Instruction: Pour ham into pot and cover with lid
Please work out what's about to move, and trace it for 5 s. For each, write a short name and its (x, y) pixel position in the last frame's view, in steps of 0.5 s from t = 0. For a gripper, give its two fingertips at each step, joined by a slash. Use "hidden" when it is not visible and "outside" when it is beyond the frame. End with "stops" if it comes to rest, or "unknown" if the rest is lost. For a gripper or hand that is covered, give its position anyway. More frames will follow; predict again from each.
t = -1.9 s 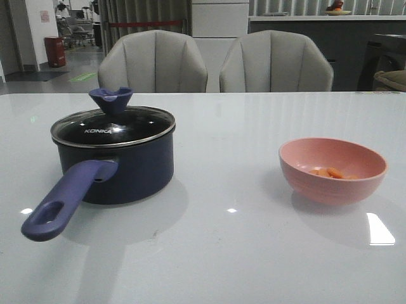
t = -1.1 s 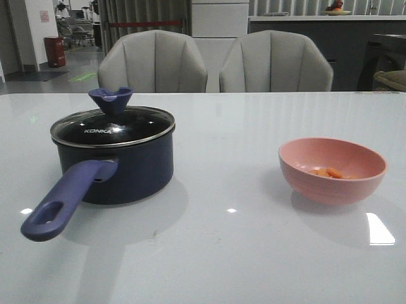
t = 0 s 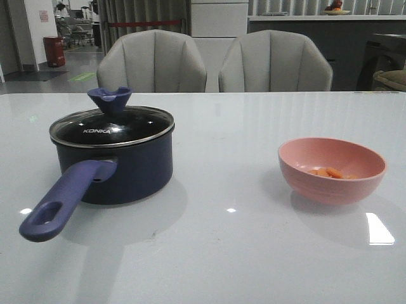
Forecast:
glass lid with blue knob: (113, 122) (113, 122) (113, 122) (113, 122) (113, 122) (113, 122) (113, 122) (113, 122) (101, 114) (71, 92) (40, 70)
robot's left gripper: outside outside outside outside/(46, 90) (98, 111)/(143, 109) (127, 128)/(169, 126) (139, 145)/(180, 143) (136, 151)/(177, 150) (140, 156)/(173, 155) (142, 154)/(173, 153) (102, 102)/(134, 99)

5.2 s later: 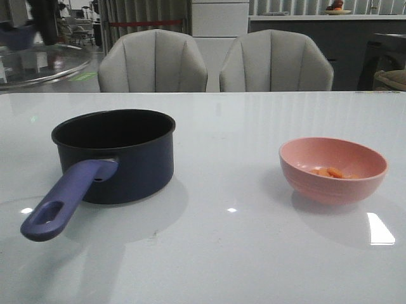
glass lid with blue knob: (28, 61) (19, 113) (11, 165) (8, 186) stops
pink bowl: (333, 170) (333, 170) (333, 170) (333, 170) (333, 170) (333, 170) (333, 170) (333, 170) (333, 170) (333, 170) (326, 161)
orange ham slices: (333, 175) (333, 175) (333, 175) (333, 175) (333, 175) (333, 175) (333, 175) (333, 175) (333, 175) (333, 175) (325, 166)
robot's left gripper: (44, 100)/(80, 98) outside outside/(5, 242) outside/(11, 247) outside outside outside outside outside outside outside
robot's right gripper: outside outside outside outside outside outside outside outside outside (389, 93)/outside (356, 142)/(389, 145)

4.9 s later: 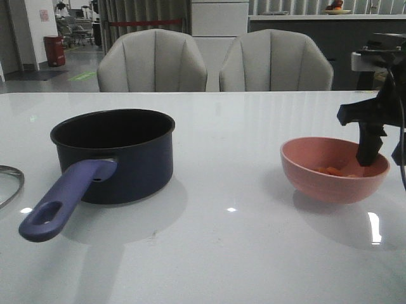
pink bowl: (335, 169) (287, 127) (239, 85) (184, 68) (129, 57) (87, 50) (101, 61) (102, 53) (100, 53) (121, 55) (257, 77)
orange ham slices: (334, 174) (286, 133) (238, 92) (189, 86) (140, 90) (101, 94) (102, 101) hidden hidden hidden hidden
robot's right gripper: (359, 135)/(394, 138) (350, 129)/(364, 131) (276, 56)/(287, 57) outside outside outside outside outside outside (133, 12)/(147, 12) (288, 23)/(300, 23)

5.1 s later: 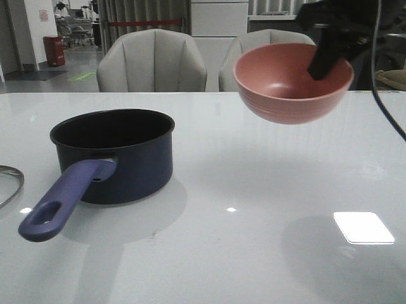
pink bowl: (293, 82) (325, 148) (325, 157) (325, 166) (324, 173) stops
robot's left gripper: outside outside outside outside outside outside outside outside outside outside outside/(0, 187)
robot's right gripper: (313, 44)/(325, 45) (343, 117)/(356, 119) (336, 131)/(358, 134) (344, 100)/(373, 102) outside outside outside outside stops

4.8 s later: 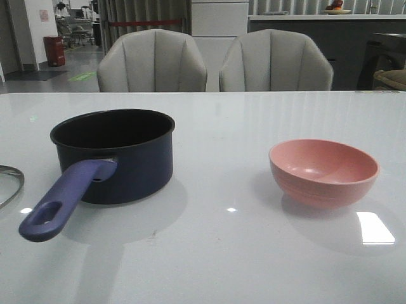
glass lid with blue knob: (8, 186) (8, 186) (8, 186) (6, 185) (4, 182) (4, 124) (34, 67) (77, 87) (100, 105) (106, 106) (110, 109)
robot's left gripper: outside outside/(2, 214) outside/(8, 223) outside/(1, 237) outside outside (48, 95)/(81, 90) (113, 128)/(142, 126) (129, 138)/(157, 136) (127, 144)/(154, 142) (137, 142)/(165, 138)

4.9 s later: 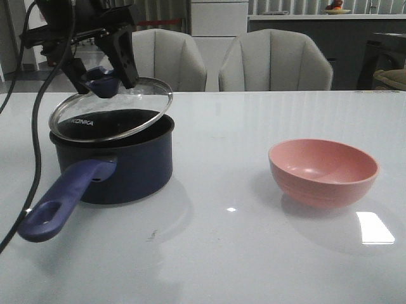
glass lid with blue knob: (110, 107) (109, 118) stops
robot's left gripper: (137, 142)/(165, 138) (139, 152)/(167, 149) (138, 158)/(171, 154) (123, 146)/(158, 146) (123, 135)/(158, 134) (44, 85)/(90, 85) outside outside outside outside outside

